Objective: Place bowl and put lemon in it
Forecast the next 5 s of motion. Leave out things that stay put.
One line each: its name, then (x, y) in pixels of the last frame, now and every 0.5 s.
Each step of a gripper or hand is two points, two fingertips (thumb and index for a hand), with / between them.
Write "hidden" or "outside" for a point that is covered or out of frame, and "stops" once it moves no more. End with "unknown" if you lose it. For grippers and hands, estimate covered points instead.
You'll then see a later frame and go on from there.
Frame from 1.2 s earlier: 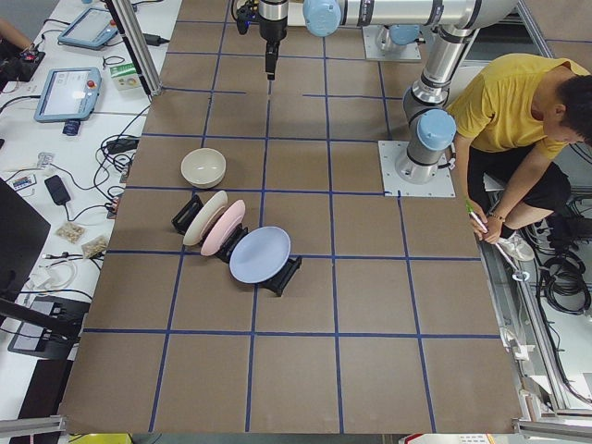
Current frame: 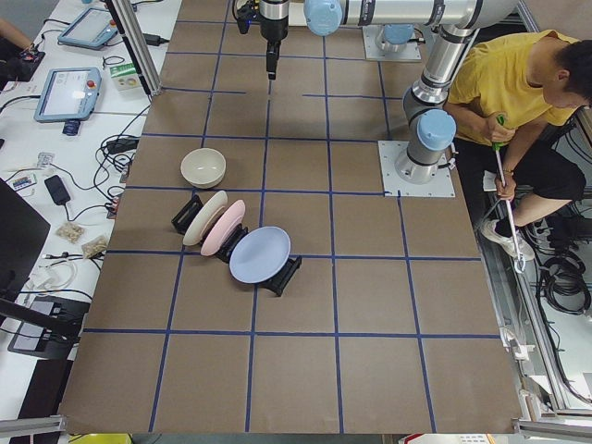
cream bowl: (204, 167) (204, 167) (204, 167) (204, 167) (204, 167) (204, 167) (204, 165) (203, 159) (214, 122) (235, 79) (262, 81)
yellow lemon: hidden (260, 5) (260, 5) (260, 5) (260, 5) (260, 5) hidden hidden hidden hidden (272, 1)
left gripper: (272, 80)/(272, 75) (243, 110)/(241, 104) (214, 147)/(214, 141) (191, 181)/(196, 175) (191, 187)/(197, 180) (192, 192)/(198, 184) (194, 188)/(197, 182) (195, 181)/(197, 177) (210, 142)/(211, 138) (234, 97)/(235, 93) (256, 94)/(257, 92)
hand on the left: (502, 122)/(512, 134) (503, 118)/(512, 131) (513, 117)/(523, 130) (528, 121)/(536, 133) (540, 138)/(543, 152) (552, 159)/(551, 173) (511, 206)/(508, 221) (482, 233)/(479, 245) (486, 205)/(482, 216) (493, 160)/(487, 174) (480, 133)/(476, 147)
hand on the right: (499, 187)/(504, 199) (498, 186)/(505, 199) (506, 189)/(513, 202) (518, 194)/(525, 206) (526, 203)/(530, 215) (533, 216)/(534, 227) (499, 229)/(502, 242) (476, 235)/(480, 247) (484, 227)/(490, 238) (497, 211)/(504, 222) (491, 191)/(499, 203)

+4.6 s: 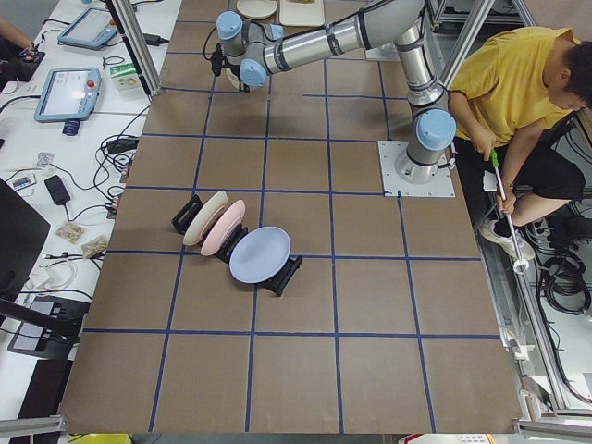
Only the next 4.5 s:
cream bowl: (244, 74) (262, 81) stops
yellow lemon: hidden (272, 1) hidden hidden hidden hidden (265, 81) stops
left gripper: (243, 92)/(244, 88) (256, 94)/(257, 91) (253, 94)/(255, 90) (250, 94)/(253, 89) (251, 91)/(254, 85) (253, 87)/(255, 82) (254, 84)/(256, 78) (258, 80)/(260, 75) (263, 76)/(263, 71) (265, 74)/(265, 69)
hand on the left: (494, 144)/(488, 159) (479, 134)/(475, 147) (473, 136)/(469, 148) (467, 138)/(463, 149) (470, 159)/(465, 171) (473, 181)/(468, 193) (476, 203)/(471, 216) outside outside outside
hand on the right: (500, 203)/(506, 214) (491, 190)/(499, 202) (490, 190)/(499, 202) (489, 190)/(499, 201) (487, 202)/(495, 213) (484, 216)/(491, 227) (481, 229)/(487, 240) (480, 234)/(485, 246) (479, 239)/(483, 252) (478, 241)/(482, 255)

